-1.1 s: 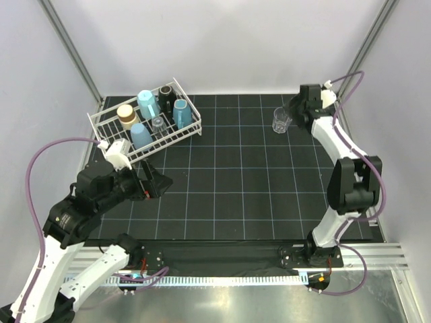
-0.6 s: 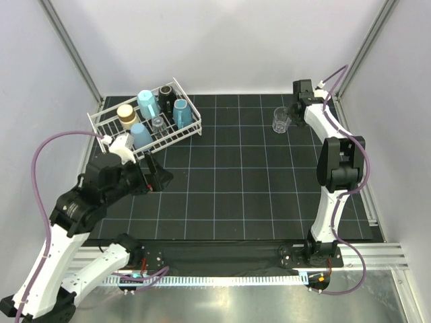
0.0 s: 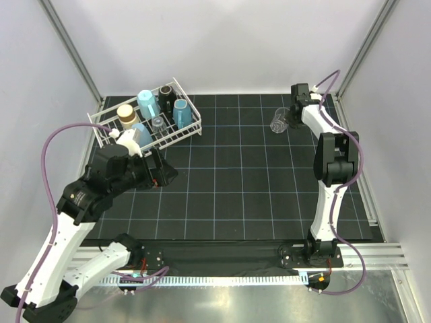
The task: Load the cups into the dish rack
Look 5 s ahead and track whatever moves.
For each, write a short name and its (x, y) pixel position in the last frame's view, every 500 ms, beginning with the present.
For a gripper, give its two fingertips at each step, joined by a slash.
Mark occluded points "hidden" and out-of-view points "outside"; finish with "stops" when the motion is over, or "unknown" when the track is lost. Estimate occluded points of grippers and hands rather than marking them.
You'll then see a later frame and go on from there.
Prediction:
large clear glass tumbler: (280, 120) (280, 125) (280, 139) (279, 146) (281, 143) (282, 139) (280, 139) (277, 141) (274, 139) (245, 130) (182, 122)
robot's left gripper: (153, 175)/(177, 172) (167, 160)/(189, 156) (198, 153)/(216, 144) (227, 138)/(233, 120) (253, 137)/(253, 114) (264, 142)/(263, 117) (270, 145)/(271, 120) (273, 147)/(275, 123) (274, 143)/(274, 124) (246, 133)/(250, 117) (162, 119)/(177, 109)
robot's right gripper: (290, 125)/(290, 125) (292, 127)/(292, 127) (289, 146)/(289, 146) (289, 144)/(289, 144) (290, 141)/(291, 141) (292, 136)/(292, 136) (288, 137)/(288, 137) (285, 140)/(285, 140) (285, 139)/(286, 140) (279, 146)/(290, 150) (277, 148)/(289, 153)

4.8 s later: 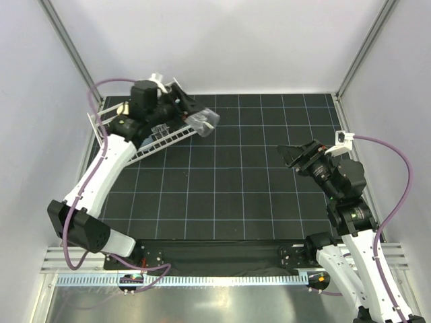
large clear glass tumbler: (203, 121) (135, 122) hidden hidden hidden hidden hidden hidden hidden hidden (117, 140)
robot's left gripper: (191, 119)/(203, 108) (119, 120)/(136, 110) (100, 130)/(116, 119) (98, 128)/(112, 117) (106, 136)/(120, 126) (109, 143)/(121, 133) (109, 144)/(121, 134) (109, 145)/(123, 133) (104, 140)/(122, 125) (130, 124)/(152, 110) (169, 162)/(192, 158)
robot's right gripper: (279, 147)/(291, 152) (270, 151)/(283, 155) (272, 158)/(288, 155) (275, 157)/(294, 154) (278, 156)/(299, 153) (282, 154)/(305, 152) (282, 154)/(304, 153) (284, 155)/(306, 154) (283, 157)/(304, 156) (279, 158)/(300, 158) (276, 175)/(295, 179)

